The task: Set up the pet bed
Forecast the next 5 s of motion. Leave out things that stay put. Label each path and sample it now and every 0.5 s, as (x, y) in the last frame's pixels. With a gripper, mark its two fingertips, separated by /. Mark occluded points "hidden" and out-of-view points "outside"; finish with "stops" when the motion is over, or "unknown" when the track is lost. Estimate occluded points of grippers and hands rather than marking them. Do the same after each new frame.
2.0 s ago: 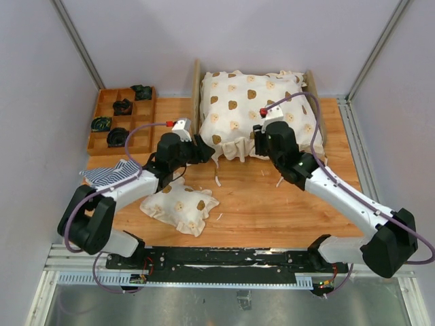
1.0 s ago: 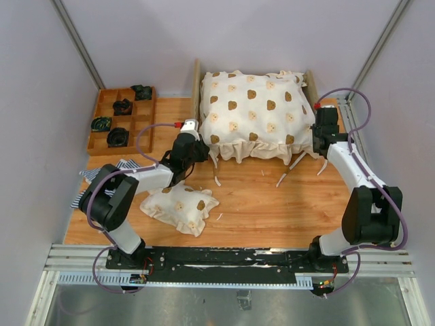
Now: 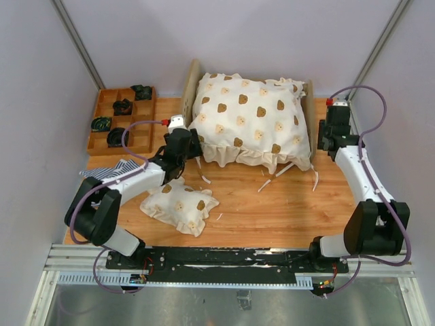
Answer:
wooden pet bed frame: (249, 117) (253, 121) (257, 125) (279, 134) (289, 133) (278, 129) (262, 126) (251, 123) (251, 122) (250, 121) (248, 120)
large bear-print ruffled cushion: (249, 120) (253, 124) (257, 129) (280, 137) (289, 135) (276, 132) (260, 127) (250, 123) (249, 121) (248, 118) (245, 117)
robot's left gripper: (183, 147)/(199, 143) (177, 141)/(195, 137) (185, 143)/(199, 142) (195, 141)/(210, 140) (212, 149)/(223, 150) (220, 152)/(231, 154) (217, 164)/(227, 169) (236, 187)/(243, 194) (237, 193)/(244, 197) (205, 179)/(214, 179) (185, 161)/(201, 160)
robot's right gripper: (325, 144)/(335, 144) (310, 127)/(319, 128) (317, 143)/(319, 144) (337, 174)/(340, 176) (328, 176)/(332, 181) (296, 177)/(301, 184) (260, 177)/(265, 182) (290, 149)/(303, 150) (329, 145)/(339, 149) (307, 161)/(312, 164) (285, 160)/(291, 162)

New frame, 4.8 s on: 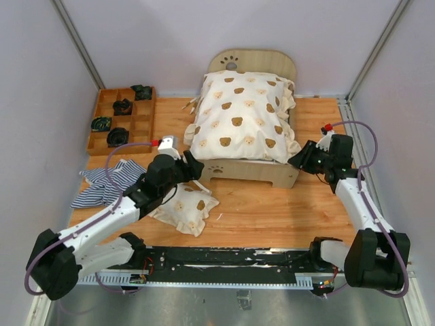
wooden pet bed frame: (247, 120) (249, 120) (249, 120) (249, 120) (249, 120) (249, 121) (256, 124) (266, 128) stops
large bear-print ruffled cushion: (243, 116) (247, 117) (248, 117) (248, 117) (248, 117) (248, 119) (254, 124) (262, 128) stops
robot's left gripper: (188, 165)/(203, 163) (189, 163)/(205, 160) (201, 158)/(215, 157) (215, 168)/(230, 171) (215, 171)/(230, 173) (204, 176)/(220, 177) (198, 171)/(214, 171) (205, 165)/(221, 166) (209, 167)/(224, 167) (191, 150)/(211, 146) (205, 160)/(222, 157)
robot's right gripper: (287, 161)/(293, 163) (289, 158)/(300, 161) (302, 131)/(317, 135) (294, 117)/(300, 126) (288, 111)/(289, 118) (290, 111)/(291, 117) (298, 122)/(299, 129) (308, 136)/(311, 143) (312, 140)/(312, 142) (316, 133)/(321, 143) (311, 123)/(312, 132)

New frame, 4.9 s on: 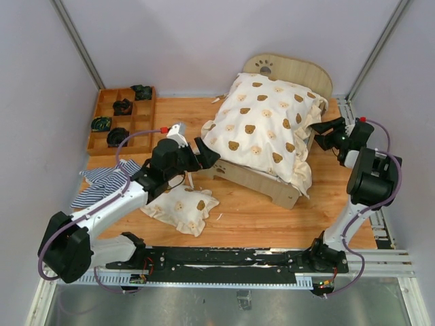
large bear-print ruffled cushion: (265, 128) (266, 128) (264, 127) (263, 127) (263, 127) (263, 127) (266, 127) (264, 127) (256, 127) stops
robot's left gripper: (202, 157)/(219, 155) (216, 168)/(231, 166) (211, 165)/(228, 162) (209, 164)/(226, 161) (197, 160)/(215, 154) (212, 169)/(230, 165) (217, 173)/(236, 169) (214, 177)/(233, 173) (205, 170)/(219, 159) (200, 173)/(212, 159) (198, 174)/(215, 163)
robot's right gripper: (311, 125)/(313, 135) (312, 121)/(312, 128) (312, 125)/(312, 133) (317, 122)/(319, 125) (321, 126)/(326, 137) (313, 122)/(316, 134) (312, 115)/(311, 122) (312, 115)/(311, 122) (306, 119)/(306, 127) (312, 134)/(316, 142) (332, 110)/(344, 114)

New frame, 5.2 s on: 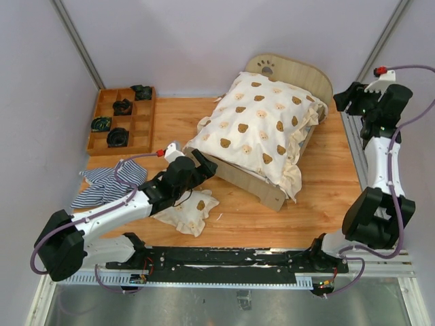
wooden pet bed frame: (262, 128) (262, 128) (258, 128) (254, 128) (251, 128) (258, 125) (266, 127) (262, 127) (262, 124) (263, 124) (266, 124)
large bear-print ruffled cushion: (259, 128) (259, 128) (254, 128) (250, 128) (245, 128) (251, 123) (257, 124) (255, 125) (254, 122) (255, 121) (259, 121)
robot's left gripper: (199, 174)/(216, 164) (200, 174)/(218, 167) (201, 175)/(219, 168) (202, 180)/(221, 173) (197, 185)/(216, 179) (190, 182)/(210, 176) (181, 157)/(201, 150) (186, 144)/(207, 139) (185, 152)/(205, 150) (193, 159)/(208, 158) (196, 160)/(211, 159)
robot's right gripper: (334, 96)/(348, 97) (326, 76)/(339, 72) (307, 79)/(316, 73) (306, 79)/(308, 77) (307, 79)/(308, 77) (320, 77)/(323, 76) (332, 107)/(335, 106) (327, 117)/(330, 116) (327, 118)/(337, 117) (331, 116)/(346, 118) (272, 138)/(284, 133)

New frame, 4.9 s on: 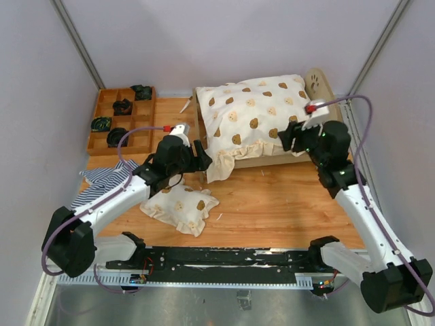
robot's left gripper: (197, 160)/(211, 159) (178, 154)/(199, 154) (165, 161)/(186, 163) (166, 163)/(188, 165) (178, 162)/(197, 168) (200, 147)/(214, 155) (212, 148)/(219, 154) (207, 136)/(221, 145) (209, 134)/(216, 139) (211, 123)/(211, 123) (203, 128)/(203, 128)
robot's right gripper: (279, 133)/(292, 129) (229, 174)/(233, 157) (221, 188)/(217, 172) (216, 167)/(216, 166) (223, 139)/(224, 138) (234, 121)/(234, 120) (241, 110)/(242, 109) (250, 99)/(250, 99) stops

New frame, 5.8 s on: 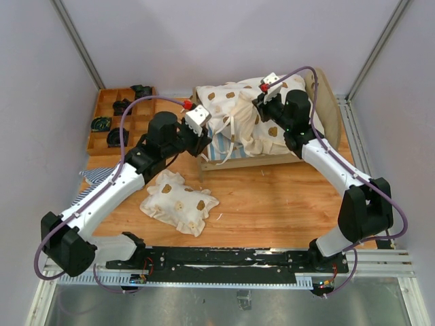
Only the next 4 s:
robot's left gripper: (208, 135)/(212, 140) (228, 144)/(236, 153) (233, 137)/(238, 141) (224, 133)/(224, 133) (209, 130)/(209, 130) (204, 115)/(204, 115) (209, 135)/(209, 135) (204, 143)/(207, 144) (190, 152)/(202, 153)
robot's right gripper: (253, 101)/(254, 100) (253, 101)/(254, 100) (254, 100)/(254, 100) (253, 104)/(254, 103) (253, 103)/(253, 103) (253, 102)/(253, 101) (253, 102)/(253, 102) (251, 105)/(251, 105) (246, 109)/(247, 108)

